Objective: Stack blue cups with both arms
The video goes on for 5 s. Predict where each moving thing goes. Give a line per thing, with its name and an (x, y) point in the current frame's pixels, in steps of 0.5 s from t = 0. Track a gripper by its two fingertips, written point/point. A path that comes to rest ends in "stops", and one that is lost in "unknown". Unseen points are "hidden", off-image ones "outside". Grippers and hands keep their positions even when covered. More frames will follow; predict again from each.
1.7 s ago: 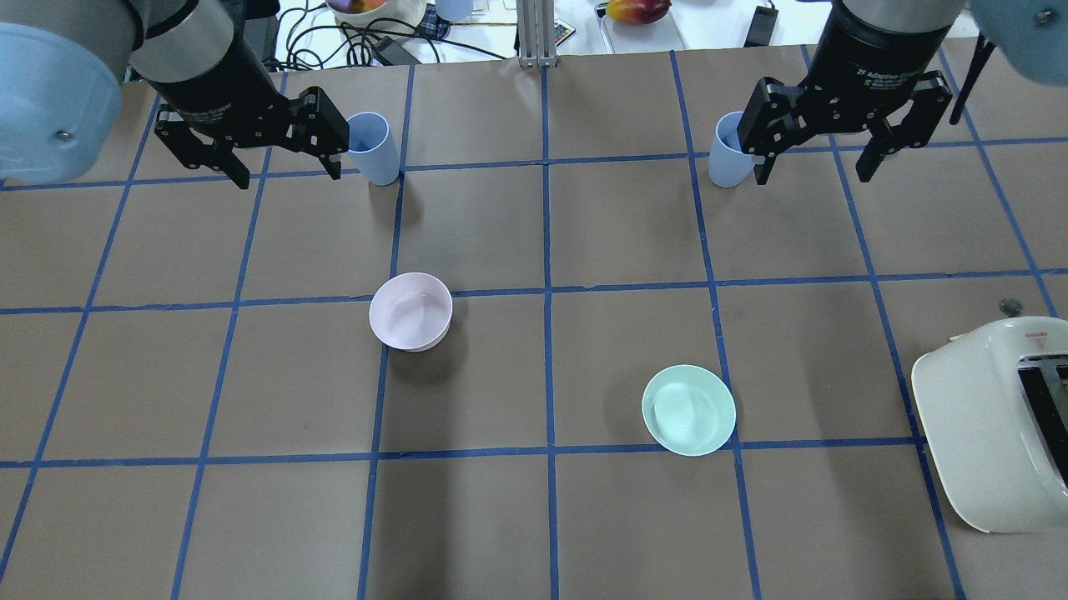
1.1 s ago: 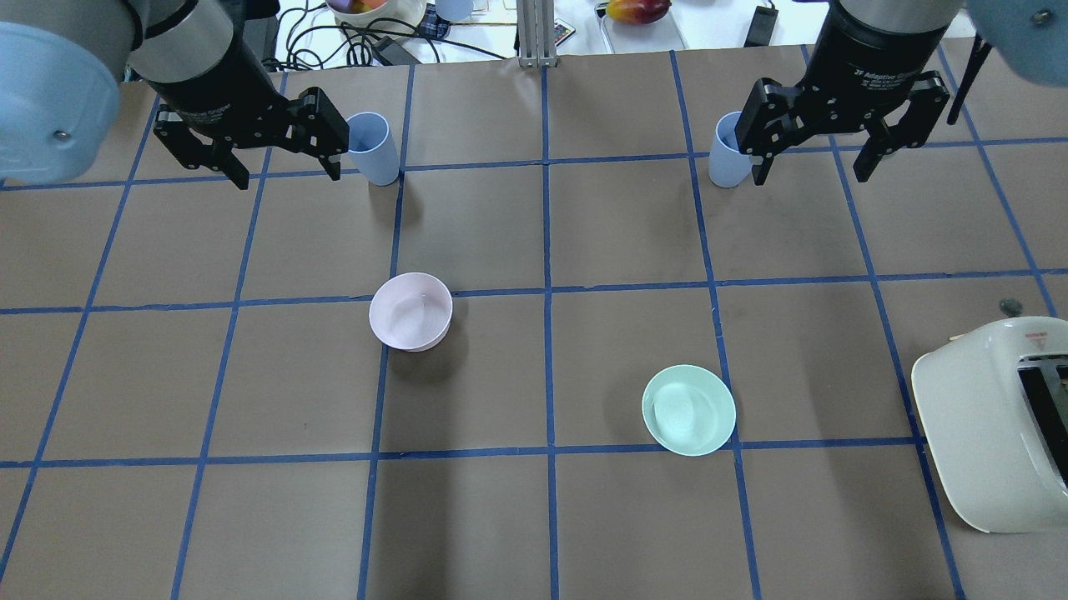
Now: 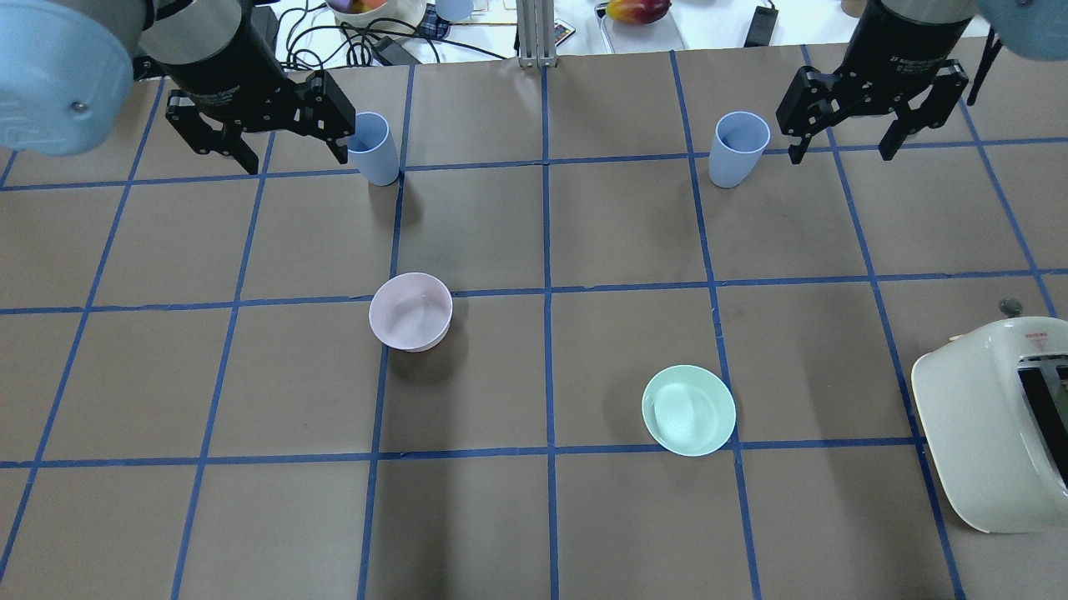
blue cup: (370, 148) (370, 148) (370, 148) (371, 148) (372, 148) (388, 146) (462, 168) (542, 235) (548, 269) stops
blue cup: (736, 148) (736, 148) (736, 148) (736, 148) (736, 148) (736, 149) (741, 150) (757, 144) (787, 138) (796, 128) (760, 126)
robot's left gripper: (261, 165)/(342, 155) (309, 91)/(377, 81) (352, 104)/(409, 100) (362, 120)/(414, 119) (383, 132)/(404, 132) (403, 129)/(405, 129) (491, 146)/(494, 146) (568, 222)/(571, 222) (562, 252)/(581, 252) (493, 194)/(560, 190) (373, 171)/(461, 167)
robot's right gripper: (795, 158)/(878, 155) (788, 128)/(861, 121) (770, 115)/(834, 105) (754, 125)/(812, 117) (741, 135)/(795, 129) (740, 145)/(780, 141) (759, 152)/(762, 152) (778, 142)/(781, 142) (814, 139)/(817, 138) (822, 129)/(825, 129) (797, 117)/(800, 117)

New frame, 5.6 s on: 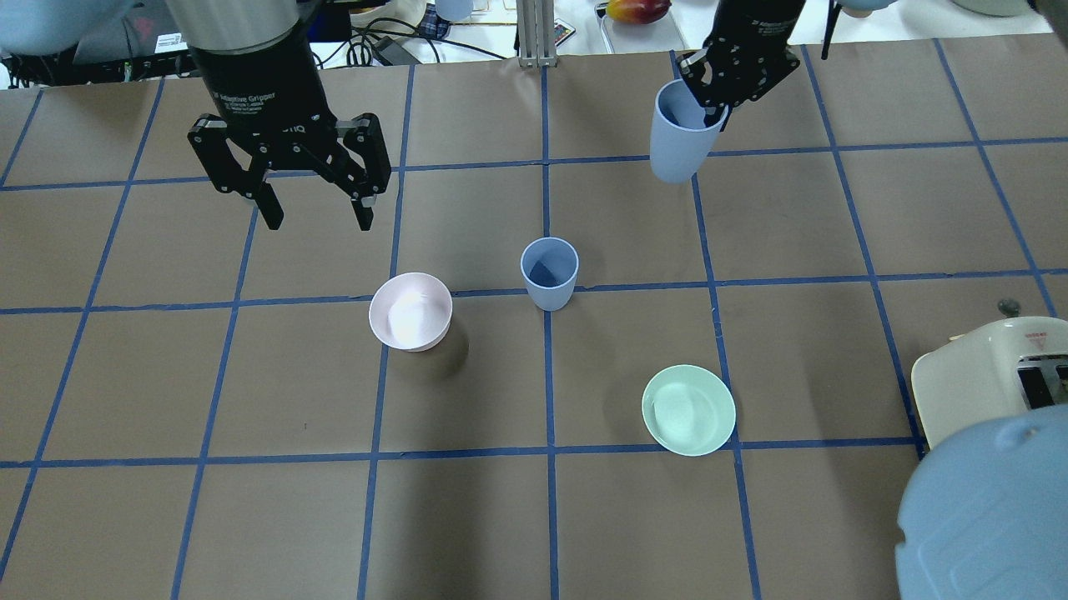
blue cup: (684, 130) (629, 165) (574, 200) (543, 226) (545, 236) (548, 249) stops
robot's left gripper: (283, 224)/(366, 224) (266, 184)/(351, 181) (242, 169)/(327, 164) stops
robot's right gripper: (711, 128)/(714, 128) (616, 163)/(619, 163) (575, 203)/(579, 203) (573, 225)/(576, 225) (574, 234)/(577, 234) (566, 235)/(584, 235) (562, 196)/(631, 197) (645, 150)/(723, 152) (740, 150)/(830, 150) (748, 178)/(841, 177) (747, 178)/(839, 176)

